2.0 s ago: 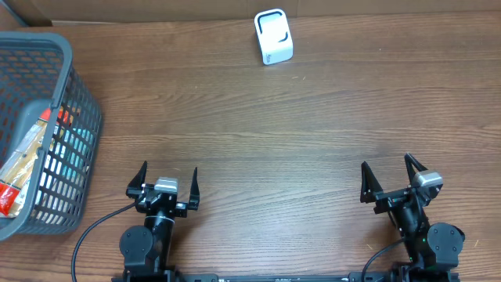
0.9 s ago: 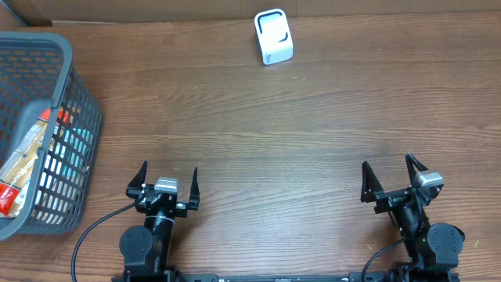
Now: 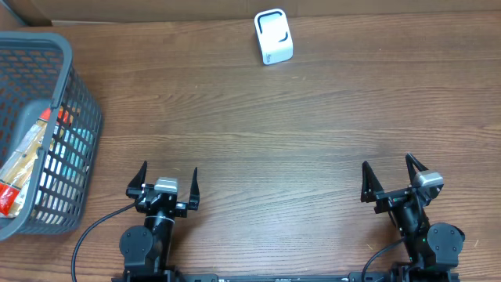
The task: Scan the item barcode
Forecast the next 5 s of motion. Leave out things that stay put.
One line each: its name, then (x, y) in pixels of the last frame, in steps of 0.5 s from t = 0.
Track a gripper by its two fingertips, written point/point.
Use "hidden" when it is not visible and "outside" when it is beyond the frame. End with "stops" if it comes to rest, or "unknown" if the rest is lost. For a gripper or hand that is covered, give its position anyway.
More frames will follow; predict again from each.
robot's left gripper: (149, 162)/(192, 168) (149, 162)/(192, 168) (149, 162)/(192, 168) (149, 162)/(192, 168) (149, 162)/(192, 168) (148, 161)/(191, 166) (139, 140)/(188, 150) (94, 56)/(152, 63) (17, 78)/(62, 62) outside/(15, 123) (7, 172)/(45, 148)

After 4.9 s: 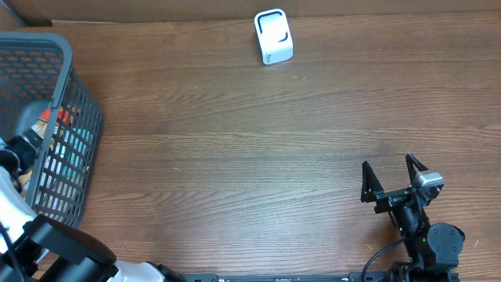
white tube with gold cap: hidden hidden hidden (27, 141) (29, 81) (131, 69) (238, 116) (259, 143) stops
robot's left gripper: (6, 172)/(42, 145) (5, 166)/(48, 152) (41, 173)/(59, 167) (44, 158)/(45, 157) outside (160, 47)/(161, 47) (249, 106)/(250, 106) (258, 133)/(273, 134) (188, 49)/(226, 45) outside/(13, 65) outside/(25, 105)

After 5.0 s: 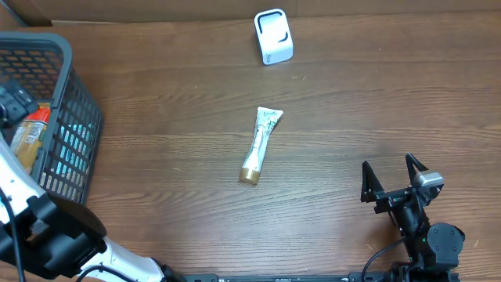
grey plastic basket: (42, 133) (42, 133) (42, 133) (41, 131) (40, 125) (45, 121) stops
orange spaghetti packet: (22, 159) (22, 159) (23, 159) (25, 157) (26, 152) (27, 130) (37, 133) (47, 136) (52, 137) (50, 136) (35, 122)
small teal packet: (70, 150) (70, 150) (70, 150) (71, 148) (73, 141) (85, 132) stops
translucent cream pouch: (49, 188) (49, 188) (49, 188) (49, 186) (52, 182) (60, 178) stops
robot's left gripper: outside/(25, 105) outside/(37, 127) outside/(41, 146) (11, 159)/(40, 151) (24, 148)/(25, 148) outside outside outside (18, 141)/(50, 118) (52, 154)/(66, 143) (51, 142)/(54, 139)

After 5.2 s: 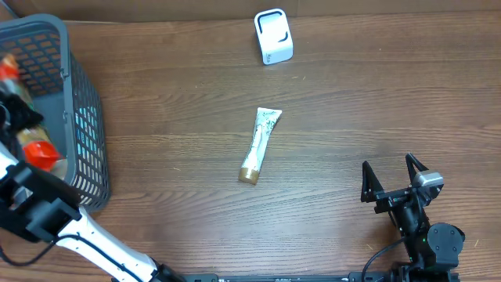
orange spaghetti packet: (26, 113) (47, 83) (134, 83) (214, 124) (235, 155) stops
small teal packet: (85, 132) hidden hidden (85, 132) (85, 132) (85, 132) (85, 132) (85, 132) (83, 132) (80, 131) (54, 107)
robot's left gripper: (29, 119)/(33, 117) outside (162, 74)/(167, 75) (219, 132)/(223, 132) (211, 119)/(247, 117) (62, 45)/(113, 29) outside/(21, 111) (45, 154)/(73, 132) (64, 141)/(90, 126) (76, 134)/(79, 133) (69, 131)/(69, 130)

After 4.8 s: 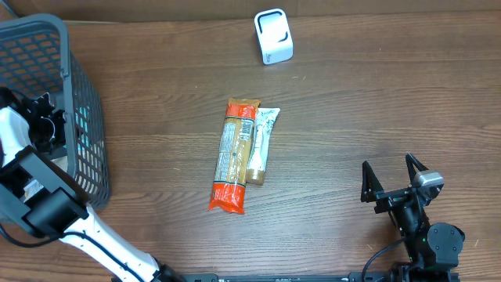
small teal packet: (78, 128) (17, 75) (137, 78) (261, 101) (290, 140) (292, 146) stops
robot's left gripper: (78, 134)/(78, 134) (14, 77)/(15, 77) (108, 56)/(109, 56) (269, 107)/(270, 107) (285, 135)/(308, 138) (244, 72)/(285, 77) (42, 90)/(80, 55) (29, 160)/(43, 119) (59, 185)/(70, 149) (69, 191)/(79, 158) (69, 177)/(76, 164)

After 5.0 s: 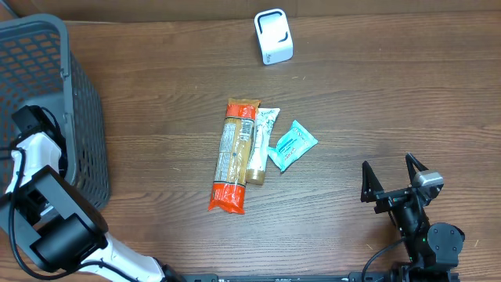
translucent cream pouch: hidden (39, 125) (27, 55) (154, 70) (203, 111) (208, 137) (206, 142) stops
robot's left gripper: (69, 177)/(76, 164) (37, 125)/(46, 114) (33, 51)/(46, 44) (169, 67)/(178, 68) (218, 125)/(225, 127) (198, 132)/(231, 141) (197, 79)/(235, 87) (135, 49)/(189, 58) (131, 52)/(185, 60) stops
robot's right gripper: (366, 164)/(406, 155) (366, 164)/(406, 155) (366, 164)/(406, 155) (366, 164)/(406, 155) (366, 164)/(406, 155) (366, 164)/(406, 155) (368, 163)/(408, 155) (359, 166)/(392, 158) (334, 126)/(358, 130) (292, 132)/(315, 142) (285, 144)/(305, 158)

